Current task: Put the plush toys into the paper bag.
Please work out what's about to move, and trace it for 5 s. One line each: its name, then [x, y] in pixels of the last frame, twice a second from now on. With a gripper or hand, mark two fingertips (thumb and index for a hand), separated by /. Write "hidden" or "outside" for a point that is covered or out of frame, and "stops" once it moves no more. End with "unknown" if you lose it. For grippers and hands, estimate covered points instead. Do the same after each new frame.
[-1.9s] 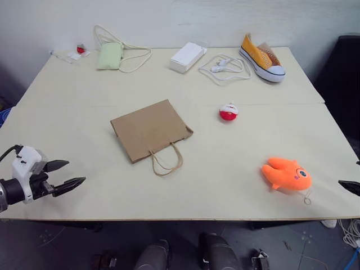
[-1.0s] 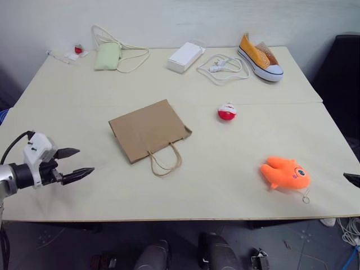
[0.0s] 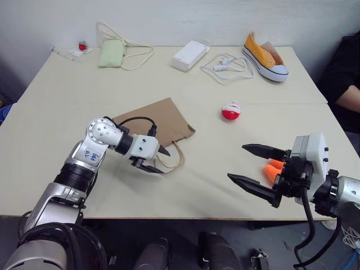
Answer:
brown paper bag: [154, 130] [154, 130] [159, 136] [165, 141] [167, 147] [172, 149] [167, 144] [166, 140] [174, 138] [171, 146] [170, 147]
orange plush toy: [289, 173] [289, 173] [289, 173] [289, 173] [284, 170] [282, 169] [280, 168] [281, 169] [283, 170] [283, 170] [263, 163]
red and white plush toy: [231, 111] [231, 111] [229, 111] [228, 110] [225, 109] stops
left gripper: [170, 156]/[164, 173] [171, 161]/[171, 163] [183, 143]/[183, 146] [195, 126]/[195, 128] [208, 116]/[207, 118] [215, 119]/[214, 121] [213, 118]/[212, 121] [201, 81]/[201, 84] [199, 94]/[199, 96] [194, 111]/[194, 114] [193, 115]/[193, 118]
right gripper: [227, 174]/[242, 146] [223, 174]/[239, 147] [203, 162]/[212, 148] [183, 150]/[184, 148] [174, 160]/[176, 157] [167, 158]/[169, 155] [160, 152]/[162, 149] [163, 150]/[165, 147] [211, 147]/[213, 145] [272, 178]/[295, 171] [261, 170]/[280, 163]

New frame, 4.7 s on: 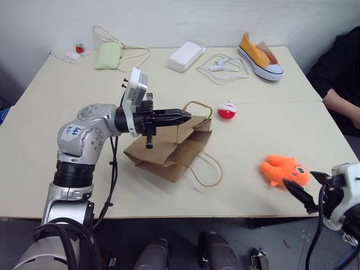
brown paper bag: [170, 147] [169, 146] [168, 146] [167, 146] [164, 147] [161, 143] [161, 142] [156, 143] [155, 142] [155, 137] [153, 127]
orange plush toy: [285, 172] [248, 158] [211, 145] [180, 143] [169, 145] [164, 144] [164, 145] [160, 145] [159, 144] [159, 141] [158, 132]
red and white plush toy: [226, 110] [224, 110] [224, 110] [227, 109] [222, 108] [220, 108] [220, 108] [219, 107] [216, 111] [190, 128] [170, 134]
left gripper: [192, 114]/[191, 117] [195, 115]/[194, 118] [198, 117]/[198, 120] [201, 118]/[201, 121] [201, 113]/[201, 116] [191, 103]/[191, 105] [174, 97]/[174, 100] [173, 99]/[173, 101] [176, 99]/[176, 102] [189, 102]/[189, 105] [193, 97]/[192, 100]
right gripper: [282, 180]/[310, 172] [246, 163]/[261, 157] [211, 149]/[215, 144] [183, 142]/[187, 138] [169, 145]/[174, 138] [175, 145]/[186, 128] [212, 122]/[230, 110] [217, 109]/[233, 101] [210, 112]/[222, 107] [186, 131]/[192, 126] [165, 135]/[170, 127]
human hand: outside outside [359, 113]/[358, 125] outside [359, 111]/[357, 124] [359, 110]/[356, 124] [359, 110]/[357, 124] [358, 107]/[355, 122] [358, 105]/[355, 120] [358, 106]/[355, 121] [359, 109]/[355, 123]

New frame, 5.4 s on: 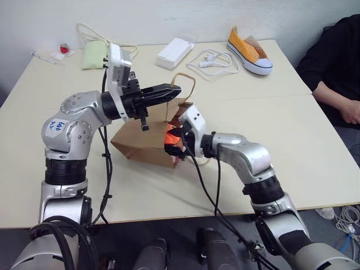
brown paper bag: [155, 135] [158, 135] [158, 135] [159, 135] [159, 137] [158, 140] [158, 141] [159, 140] [162, 141] [194, 120] [213, 119]
orange plush toy: [161, 136] [161, 138] [162, 137] [162, 137] [162, 139] [161, 141] [160, 142] [160, 142] [163, 142] [193, 131] [213, 129]
red and white plush toy: [175, 152] [186, 154] [195, 155] [190, 144] [179, 127] [172, 124] [170, 124] [171, 124] [174, 124] [187, 106] [213, 110]
left gripper: [181, 88]/[181, 91] [177, 89]/[177, 92] [179, 90]/[179, 93] [181, 93]/[181, 96] [185, 96]/[184, 99] [186, 98]/[186, 101] [172, 94]/[172, 97] [175, 94]/[175, 97] [178, 96]/[178, 99] [195, 71]/[195, 74] [193, 87]/[194, 90]
right gripper: [164, 147]/[169, 131] [194, 148]/[209, 136] [194, 162]/[208, 151] [184, 149]/[195, 140] [176, 130]/[183, 124] [169, 127]/[177, 120] [186, 130]/[202, 123] [204, 155]/[219, 152] [200, 154]/[203, 152] [231, 85]/[233, 83] [213, 105]/[215, 102]

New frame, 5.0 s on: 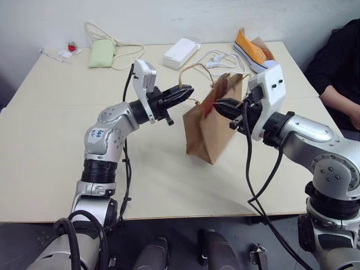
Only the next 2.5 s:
brown paper bag: [213, 119] [220, 122] [224, 123] [222, 122] [224, 120] [222, 137]
orange plush toy: [213, 129] [217, 132] [218, 133] [215, 130] [215, 129] [207, 140]
red and white plush toy: [213, 110] [220, 112] [223, 113] [223, 111] [226, 113] [231, 136]
left gripper: [193, 87]/[194, 90] [192, 104]/[200, 118] [197, 123]/[207, 146] [206, 120]/[215, 144] [211, 120]/[216, 133] [197, 127]/[200, 130]
right gripper: [213, 105]/[215, 102] [222, 125]/[231, 117] [236, 145]/[245, 136] [215, 141]/[217, 140] [215, 141]/[217, 139] [279, 156]/[281, 154]

